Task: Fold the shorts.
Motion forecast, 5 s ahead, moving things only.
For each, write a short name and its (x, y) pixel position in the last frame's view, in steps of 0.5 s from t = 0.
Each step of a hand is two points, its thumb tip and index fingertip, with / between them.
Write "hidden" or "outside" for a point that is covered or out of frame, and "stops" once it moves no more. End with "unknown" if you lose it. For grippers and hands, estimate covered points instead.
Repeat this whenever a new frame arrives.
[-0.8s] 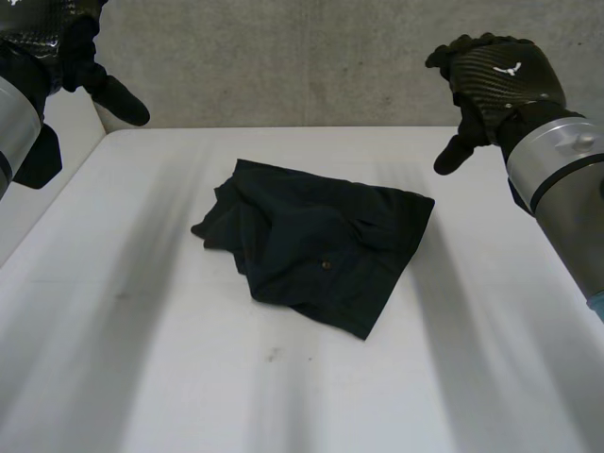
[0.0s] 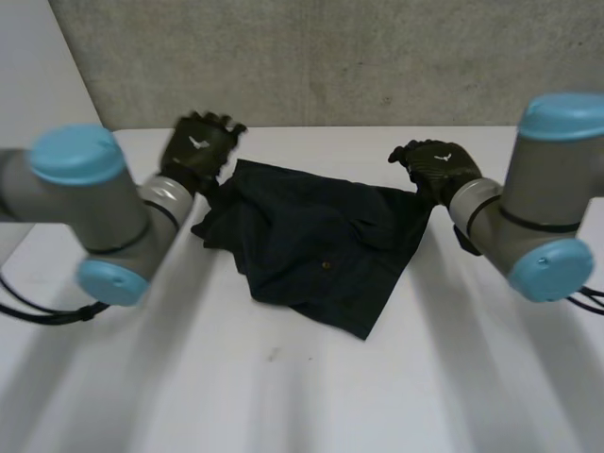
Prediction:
dark shorts: (318, 238) (312, 258) (307, 278) (301, 298) (298, 297) (290, 293) (265, 266) (266, 134) (291, 189) (323, 301) (332, 180)
left robot hand: (218, 201)/(241, 127) (212, 229)/(227, 163) (207, 258)/(213, 199) (201, 286)/(199, 234) (208, 295)/(207, 259) (209, 288)/(210, 264) (182, 201)/(187, 174) (123, 56)/(126, 44) (153, 186)/(156, 172) (211, 325)/(217, 299) (203, 134)/(209, 123)
right robot hand: (421, 203)/(392, 159) (423, 229)/(390, 171) (426, 255)/(388, 183) (428, 281)/(387, 195) (437, 336)/(402, 249) (433, 358)/(407, 283) (394, 239)/(381, 215) (412, 75)/(402, 59) (417, 192)/(407, 177) (433, 342)/(419, 320) (467, 144)/(457, 135)

